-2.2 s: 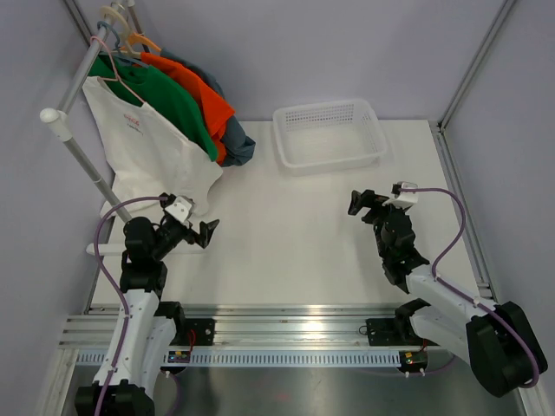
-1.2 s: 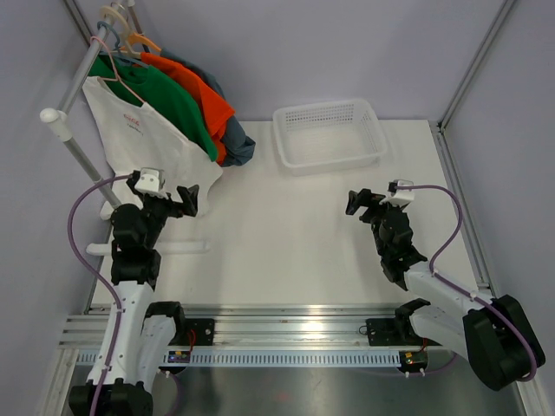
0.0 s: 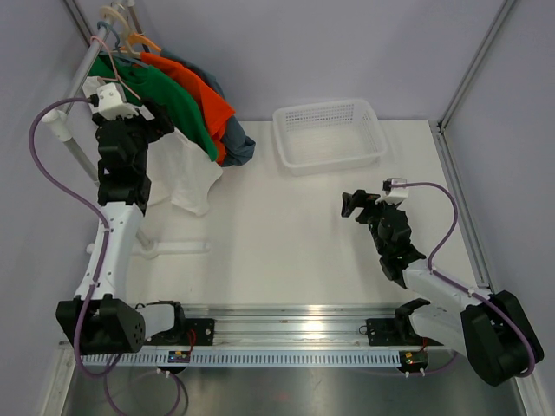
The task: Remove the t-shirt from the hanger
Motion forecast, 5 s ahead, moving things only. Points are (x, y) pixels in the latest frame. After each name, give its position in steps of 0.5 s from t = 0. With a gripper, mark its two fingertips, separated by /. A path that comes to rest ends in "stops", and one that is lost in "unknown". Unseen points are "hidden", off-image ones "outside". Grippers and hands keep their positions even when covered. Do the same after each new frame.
white Coca-Cola t-shirt: (151, 156) (151, 156) (151, 156) (153, 156) (155, 158) (156, 160) (162, 174) (163, 193) (163, 207) (163, 221) (168, 213)
pink wire hanger: (120, 85) (120, 85) (120, 85) (121, 84) (126, 79) (132, 74) (133, 88) (135, 114) (146, 144) (157, 173) (174, 147)
green t-shirt: (159, 108) (159, 108) (159, 108) (161, 108) (163, 110) (165, 114) (162, 120) (156, 132) (152, 130) (149, 128) (151, 119)
robot's left gripper: (133, 116)/(163, 105) (132, 103)/(152, 94) (132, 94)/(144, 88) (137, 89)/(137, 89) (128, 78)/(128, 78) (140, 76)/(140, 76) (141, 89)/(141, 89) (140, 120)/(140, 120) (159, 150)/(159, 150) (157, 182)/(157, 182) (167, 141)/(167, 141)
robot's right gripper: (345, 193)/(372, 195) (343, 193)/(370, 194) (342, 193)/(369, 194) (342, 193)/(369, 194) (342, 193)/(369, 194) (341, 193)/(368, 194) (337, 194)/(364, 194) (324, 199)/(349, 194) (293, 184)/(315, 171) (279, 187)/(298, 172) (274, 192)/(293, 177)

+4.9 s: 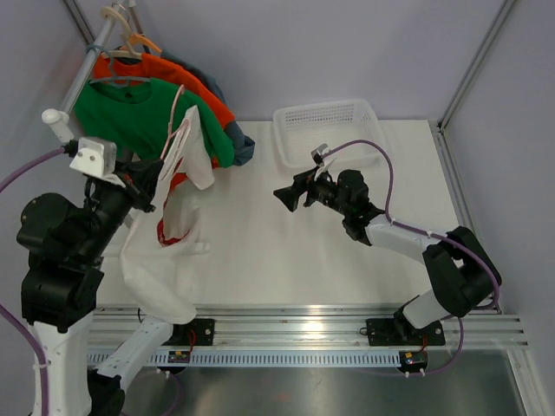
white Coca-Cola t-shirt: (165, 221) (186, 177) (211, 195) (213, 223) (222, 237) (243, 235) (251, 234) stops
pink wire hanger: (169, 156) (197, 108) (201, 126) (214, 164) (225, 194) (255, 226) (267, 240) stops
robot's left gripper: (163, 158)/(163, 158) (195, 92)/(195, 92) (187, 115)/(187, 115) (203, 164)/(203, 164) (204, 187)/(204, 187) (204, 187)/(204, 187) (222, 198)/(234, 219) (259, 237)/(262, 269) (270, 232)/(274, 261) (266, 233)/(273, 262) (266, 237)/(271, 268)
robot's right gripper: (275, 191)/(293, 177) (274, 191)/(292, 176) (281, 191)/(300, 173) (286, 194)/(304, 171) (287, 175)/(291, 170) (293, 170)/(293, 170) (292, 180)/(292, 180) stops

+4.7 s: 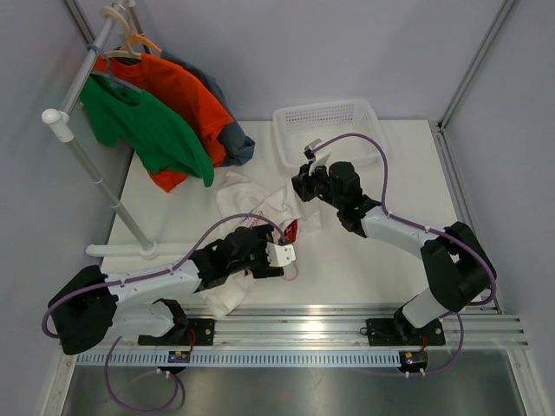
white Coca-Cola t-shirt: (251, 236) (251, 236) (251, 236) (253, 238) (257, 241) (263, 250) (258, 254) (257, 258) (261, 264) (262, 269) (261, 271)
pink wire hanger: (267, 244) (267, 244) (267, 244) (268, 243) (271, 242) (269, 239) (262, 236) (259, 237) (262, 244) (262, 250) (261, 254)
robot's left gripper: (269, 233)/(275, 261) (262, 245)/(263, 274) (265, 240)/(267, 264) (270, 246)/(269, 258) (267, 245)/(267, 245) (261, 232)/(261, 232) (253, 230)/(253, 230) (261, 244)/(261, 244) (263, 249)/(263, 249) (259, 238)/(263, 264) (255, 232)/(258, 260)
robot's right gripper: (288, 180)/(289, 180) (289, 181)/(289, 180) (288, 181)/(289, 180) (288, 181)/(289, 180) (288, 181)/(289, 180) (291, 192)/(300, 186) (292, 222)/(304, 202) (285, 231)/(290, 208) (276, 236)/(277, 228) (274, 232)/(274, 232) (275, 232)/(275, 232)

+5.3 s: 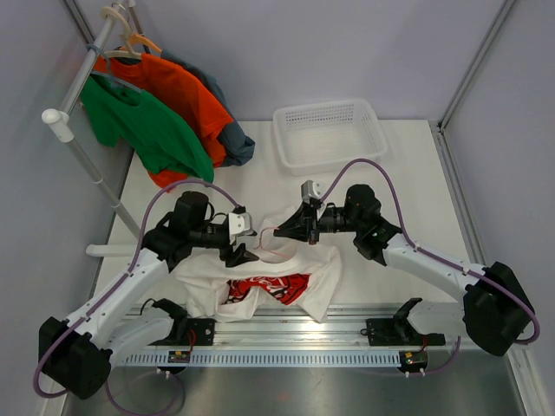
white Coca-Cola t-shirt: (261, 272) (260, 273) (259, 274) (256, 269) (253, 264) (251, 264) (250, 264) (249, 264) (249, 253) (244, 257) (235, 264)
pink wire hanger: (260, 256) (258, 256) (257, 255) (248, 244) (238, 231) (235, 232) (233, 233) (232, 231) (232, 215) (233, 189) (235, 171)
robot's left gripper: (257, 236)/(259, 258) (258, 238)/(260, 255) (260, 243)/(260, 249) (259, 239)/(259, 239) (244, 221)/(244, 221) (240, 222)/(240, 222) (238, 222)/(238, 222) (235, 220)/(235, 220) (228, 207)/(228, 207) (222, 177)/(222, 177) (223, 162)/(223, 162)
robot's right gripper: (274, 232)/(274, 232) (269, 231)/(269, 231) (265, 231)/(265, 231) (264, 242)/(265, 214) (278, 238)/(290, 209) (288, 221)/(301, 205) (292, 217)/(297, 210) (295, 211)/(295, 211) (314, 196)/(314, 196) (293, 206)/(293, 206) (242, 281)/(250, 255)

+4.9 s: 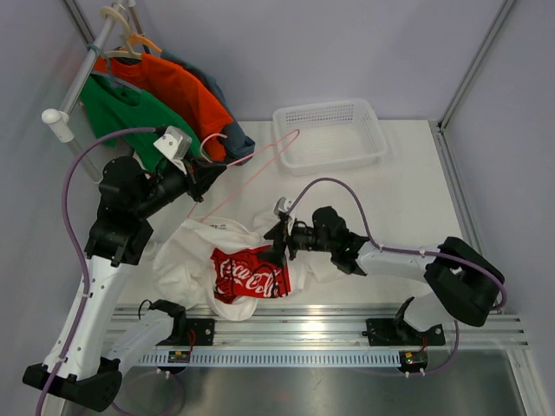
white Coca-Cola t-shirt: (240, 264) (221, 264) (217, 268) (245, 255) (259, 213) (279, 150) (299, 100) (316, 130) (323, 131) (330, 133) (333, 133)
pink wire hanger: (236, 173) (232, 166) (226, 138) (185, 120) (145, 137) (156, 155) (170, 171) (180, 178) (188, 183) (190, 181) (192, 179)
robot's left gripper: (225, 164)/(225, 164) (220, 159)/(220, 159) (215, 130)/(215, 130) (190, 102)/(190, 102) (125, 139)/(125, 139) (143, 165)/(143, 165) (159, 171)/(160, 171) (171, 173)/(171, 173) (186, 173)/(186, 173) (187, 172)/(187, 172) (188, 168)/(188, 168)
robot's right gripper: (257, 256)/(264, 237) (212, 281)/(223, 255) (219, 280)/(220, 278) (235, 267)/(236, 266) (252, 177)/(254, 176) (301, 11)/(305, 11) (312, 53)/(314, 53) (325, 95)/(345, 98) (321, 75)/(353, 80) (258, 137)/(285, 126) (217, 210)/(236, 186)

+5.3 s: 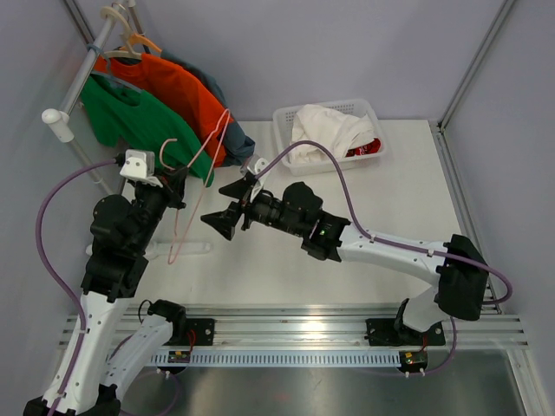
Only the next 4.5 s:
pink wire hanger: (193, 177) (193, 177) (195, 174) (204, 170) (218, 166) (233, 161) (241, 161) (241, 164) (238, 166) (229, 163)
robot's left gripper: (187, 166)/(187, 166) (187, 167)/(187, 167) (188, 167)/(188, 167) (185, 166)/(194, 167) (190, 169)/(221, 186) (220, 194)/(237, 228) (238, 205)/(247, 236) (240, 203)/(248, 230) (245, 212)/(249, 234) (254, 220)/(256, 226)
robot's right gripper: (202, 216)/(219, 190) (186, 216)/(200, 195) (173, 206)/(181, 194) (182, 200)/(182, 200) (206, 187)/(206, 187) (232, 184)/(232, 184) (239, 203)/(239, 203) (240, 206)/(240, 206) (237, 206)/(237, 206) (232, 206)/(232, 206)

